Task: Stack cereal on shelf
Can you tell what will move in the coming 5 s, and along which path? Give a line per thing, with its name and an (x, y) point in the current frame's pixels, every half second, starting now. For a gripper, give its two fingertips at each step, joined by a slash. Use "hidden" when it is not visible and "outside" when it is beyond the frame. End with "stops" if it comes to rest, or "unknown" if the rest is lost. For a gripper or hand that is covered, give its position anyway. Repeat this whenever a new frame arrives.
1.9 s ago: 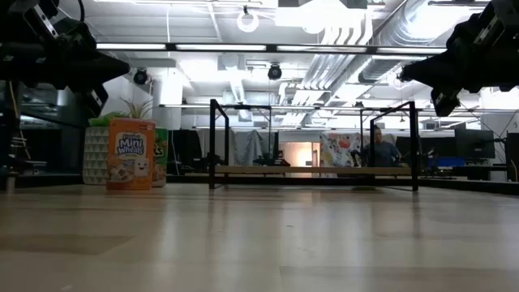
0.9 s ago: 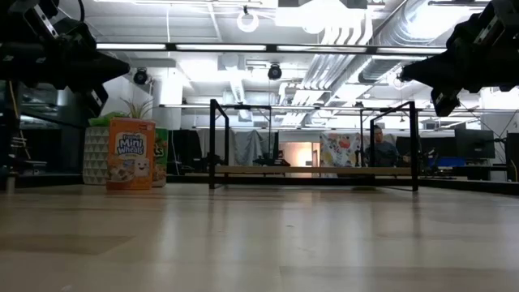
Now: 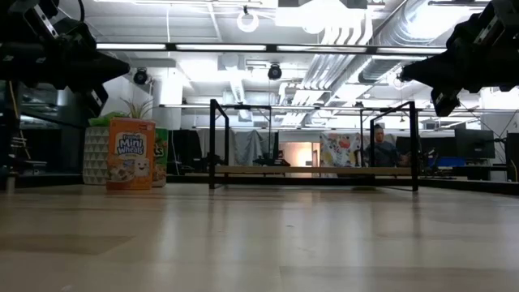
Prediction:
robot's left gripper: (128, 70)/(128, 70) (128, 71)/(128, 70) (128, 71)/(128, 71) (128, 71)/(128, 71) (129, 69)/(129, 69) (138, 35)/(138, 34) (144, 58)/(150, 53) (141, 105)/(149, 107) (136, 120)/(144, 119) (130, 123)/(137, 120) (127, 139)/(132, 139)

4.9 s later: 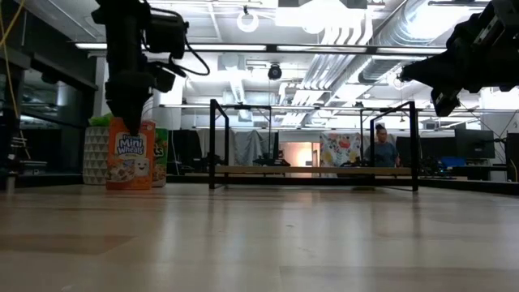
orange Mini Wheats cereal box: (131, 154) (131, 154) (133, 132) (216, 26) (269, 90) (257, 134) (249, 136) (247, 137) stops
robot's left gripper: (128, 136)/(133, 136) (126, 144)/(130, 145) (128, 124)/(131, 122) (210, 26)/(214, 18) (262, 87)/(268, 84) (251, 127)/(258, 127) (242, 128)/(250, 129) (240, 127)/(252, 129) (247, 111)/(259, 111) (234, 84)/(238, 85) (242, 98)/(242, 98)

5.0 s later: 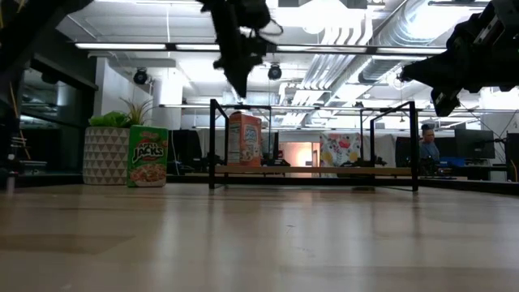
robot's left gripper: (242, 98)/(242, 98) (234, 100)/(234, 100) (230, 115)/(230, 115) (232, 120)/(232, 120) (231, 119)/(231, 119) (227, 119)/(227, 119) (227, 109)/(227, 109) (249, 58)/(249, 58) (201, 39)/(201, 39) (171, 67)/(172, 66) (147, 32)/outside

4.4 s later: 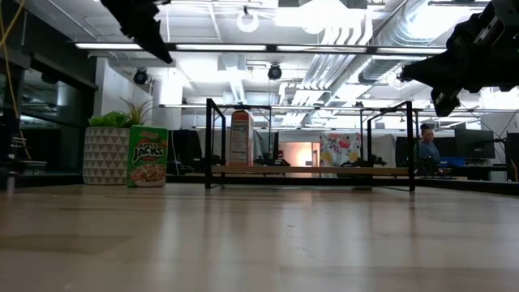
orange Mini Wheats cereal box: (242, 139) (242, 139) (242, 139) (242, 139) (242, 139) (242, 139) (240, 139) (239, 139) (247, 125) (249, 132) (249, 140)
robot's left gripper: (171, 62)/(172, 63) (153, 43)/(145, 12) (203, 44)/(206, 36) (244, 81)/(247, 80) (237, 92)/(250, 87) (238, 107)/(256, 104) (236, 122)/(255, 121) (237, 127)/(254, 128) (250, 115)/(259, 115) (260, 117)/(259, 121) (262, 128)/(261, 131)

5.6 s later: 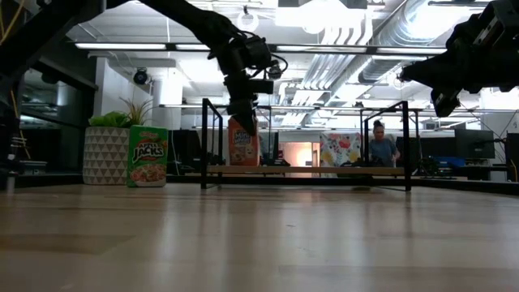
orange Mini Wheats cereal box: (243, 141) (243, 141) (244, 141) (244, 141) (244, 128) (245, 105) (238, 130) (238, 134) (238, 139) stops
robot's left gripper: (256, 129)/(254, 135) (256, 129)/(253, 135) (255, 127)/(250, 135) (252, 128)/(246, 135) (247, 126)/(243, 131) (249, 96)/(248, 96) (245, 119)/(244, 120) (245, 124)/(244, 124) (244, 129)/(244, 130) (248, 128)/(248, 129) (246, 114)/(246, 116)

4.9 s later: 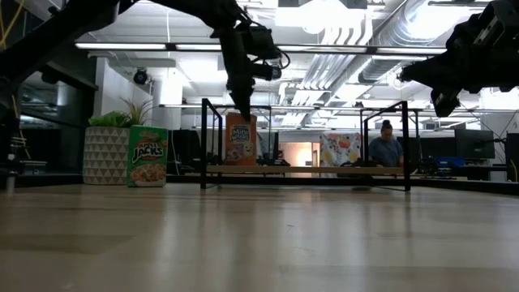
robot's left gripper: (247, 119)/(247, 120) (243, 80)/(245, 80) (248, 50)/(251, 37) (201, 14)/outside (174, 21)/outside (101, 35)/(34, 7) outside outside (82, 12)/outside (72, 29)/outside (28, 47)/outside

